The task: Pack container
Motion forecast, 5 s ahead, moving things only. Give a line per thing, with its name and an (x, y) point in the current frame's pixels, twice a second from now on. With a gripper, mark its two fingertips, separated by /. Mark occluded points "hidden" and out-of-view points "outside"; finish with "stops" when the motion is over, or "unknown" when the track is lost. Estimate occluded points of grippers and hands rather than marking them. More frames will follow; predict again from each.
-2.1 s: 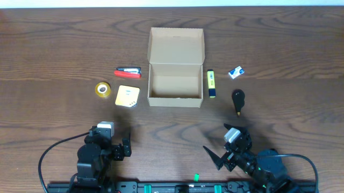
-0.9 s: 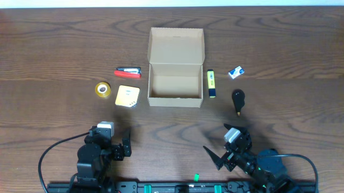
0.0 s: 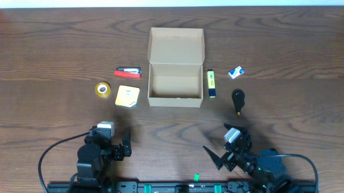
robot's left gripper: (104, 129)/(129, 131) (104, 129)/(129, 131) (104, 129)/(129, 131) (118, 126)/(140, 131) (110, 114)/(136, 119) (99, 94)/(126, 95) (108, 90)/(132, 91) (114, 93)/(136, 94) (117, 94)/(139, 95) stops

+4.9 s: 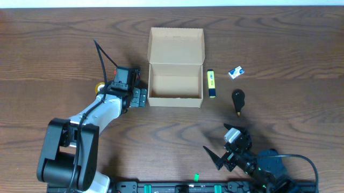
yellow notepad: hidden hidden (127, 96) (127, 96) hidden (169, 69) hidden hidden hidden hidden hidden
robot's left gripper: (117, 93)/(141, 96) (117, 94)/(141, 96) (122, 93)/(140, 95) (122, 93)/(139, 95) (115, 88)/(133, 90) (132, 61)/(153, 66) (161, 75)/(180, 78) (158, 83)/(177, 86) (155, 84)/(173, 86) stops

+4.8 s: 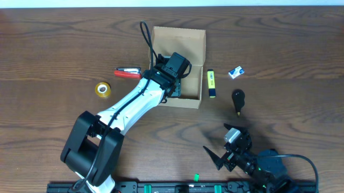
robot's left gripper: (154, 84)/(173, 85) (153, 84)/(173, 86) (153, 85)/(174, 86) (153, 84)/(174, 85) (140, 56)/(165, 53) (108, 57)/(130, 42) (113, 70)/(129, 50) (114, 72)/(123, 52) (126, 77)/(135, 58) (126, 77)/(135, 58) (129, 77)/(134, 65)

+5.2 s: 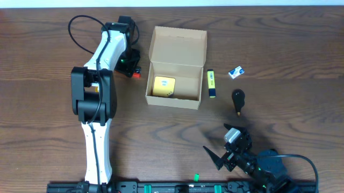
red stapler: (128, 72) (127, 71) (118, 55) (123, 48) (149, 59) (170, 68) (168, 71) (167, 73) (167, 77) stops
robot's left gripper: (130, 76)/(133, 67) (131, 74)/(132, 71) (123, 61)/(125, 58) (136, 39)/(140, 40) (163, 58)/(164, 62) (167, 70)/(167, 74) (165, 72)/(164, 75) (165, 71)/(164, 75) (165, 77)/(164, 81) (165, 75)/(164, 81) (167, 72)/(166, 86)

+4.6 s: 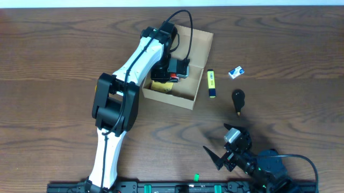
robot's left gripper: (165, 74)/(164, 82) (169, 72)/(168, 86) (175, 57)/(175, 75) (146, 61)/(149, 73) (116, 35)/(124, 43) (112, 27)/(123, 28) (112, 26)/(120, 30) (125, 42)/(126, 43) (138, 55)/(145, 58) (138, 60)/(144, 61) (148, 64)/(154, 66)

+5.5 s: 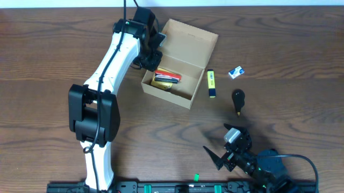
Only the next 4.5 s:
yellow notepad: (163, 80) (161, 80) (155, 80) (152, 81) stops
red stapler: (168, 77) (165, 76) (159, 76) (155, 77) (153, 80) stops
open cardboard box: (180, 64) (176, 63) (169, 60) (164, 60) (161, 63) stops
robot's left gripper: (149, 64)/(156, 67) (149, 74)/(149, 74) (141, 79)/(141, 79) (138, 76)/(139, 76) (134, 77)/(145, 77) (123, 70)/(149, 68) (117, 87)/(145, 99) (114, 94)/(141, 112) (113, 77)/(140, 95) (88, 69)/(115, 79)
robot's right gripper: (205, 147)/(224, 126) (205, 147)/(224, 127) (205, 147)/(224, 127) (205, 147)/(224, 126) (205, 147)/(224, 127) (205, 147)/(224, 126) (205, 147)/(224, 127) (205, 147)/(224, 127) (200, 147)/(214, 128) (225, 137)/(250, 120)

